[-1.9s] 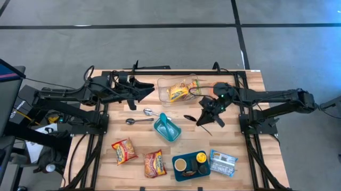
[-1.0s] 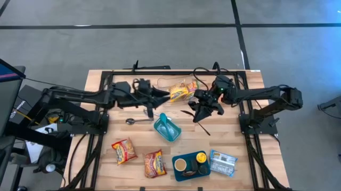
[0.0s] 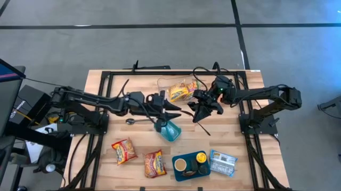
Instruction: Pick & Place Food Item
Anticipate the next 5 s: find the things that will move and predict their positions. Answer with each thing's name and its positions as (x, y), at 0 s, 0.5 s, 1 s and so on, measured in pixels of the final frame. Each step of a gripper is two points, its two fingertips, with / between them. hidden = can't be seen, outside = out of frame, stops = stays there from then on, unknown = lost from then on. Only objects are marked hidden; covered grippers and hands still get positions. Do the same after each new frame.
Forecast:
dark metal serving spoon: (195, 121) (195, 121) (195, 121) (195, 122) (194, 122) (190, 122) (181, 120) (168, 119) (163, 119) (165, 121) (166, 123)
robot's left gripper: (181, 110)/(181, 115) (185, 109)/(185, 114) (185, 108)/(185, 112) (185, 110)/(185, 110) (185, 109)/(185, 109) (184, 108)/(184, 108) (171, 105)/(171, 105) (161, 107)/(161, 107) (157, 105)/(157, 105) (159, 109)/(159, 109) (161, 110)/(161, 110)
robot's right gripper: (194, 121)/(194, 121) (194, 121)/(194, 121) (194, 121)/(194, 121) (194, 121)/(193, 121) (196, 121)/(192, 120) (197, 116)/(194, 116) (196, 110)/(193, 110) (196, 110)/(193, 109) (195, 110)/(192, 110) stops

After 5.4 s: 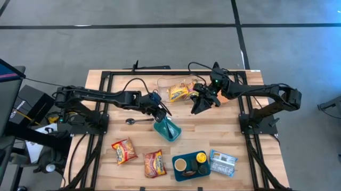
dark metal serving spoon: (167, 123) (167, 123) (169, 124) (177, 119) (181, 117) stops
robot's left gripper: (162, 111)/(162, 111) (161, 111)/(162, 111) (161, 110)/(162, 111) (163, 110)/(164, 111) (167, 109)/(167, 109) (178, 104)/(178, 104) (179, 104)/(179, 104) (178, 105)/(178, 105) (174, 108)/(174, 108) (178, 105)/(178, 105) (187, 101)/(187, 101)
robot's right gripper: (194, 113)/(192, 113) (194, 113)/(192, 113) (194, 113)/(192, 113) (194, 113)/(192, 113) (194, 113)/(191, 112) (193, 108)/(192, 108) (200, 100)/(200, 100) (203, 93)/(203, 92) (205, 95)/(205, 95) stops

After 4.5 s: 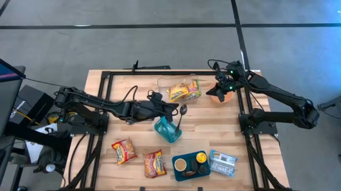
robot's left gripper: (179, 105)/(179, 105) (188, 102)/(188, 102) (186, 111)/(186, 111) (183, 116)/(183, 116) (182, 114)/(182, 114) (182, 115)/(182, 115) (183, 114)/(183, 114) (186, 112)/(186, 112) (183, 117)/(183, 117) stops

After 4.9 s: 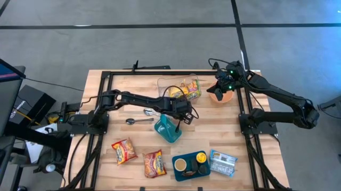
robot's left gripper: (183, 115)/(183, 115) (181, 115)/(184, 117) (178, 116)/(181, 118) (180, 116)/(182, 118) (179, 117)/(182, 118) (177, 118)/(179, 120) (177, 119)/(179, 119) (178, 119)/(178, 119) (179, 119)/(180, 119) (181, 117)/(181, 117) (179, 112)/(179, 112)

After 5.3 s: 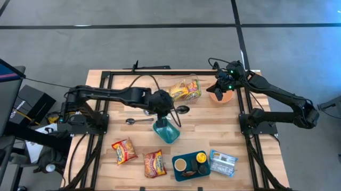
dark metal serving spoon: (174, 111) (168, 113) (162, 119) (161, 124) (163, 127) (165, 127) stops
robot's left gripper: (170, 111)/(170, 112) (165, 113)/(165, 113) (158, 119)/(158, 119) (160, 121)/(160, 122) (161, 124)/(160, 124) (163, 124)/(163, 125) (164, 123)/(163, 125) (165, 121)/(163, 124) (165, 120)/(163, 123) (165, 113)/(164, 117) (156, 96)/(158, 99)
robot's right gripper: (206, 90)/(206, 90) (205, 89)/(205, 89) (205, 85)/(205, 85) stops

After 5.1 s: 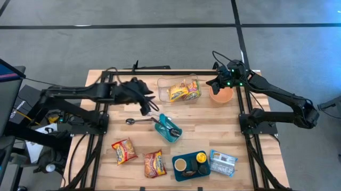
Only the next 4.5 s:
robot's left gripper: (154, 93)/(156, 97) (145, 84)/(148, 88) (142, 88)/(144, 91) (136, 109)/(138, 112) (137, 112)/(138, 116) (136, 116)/(137, 119) (139, 117)/(140, 120) (140, 119)/(141, 122) stops

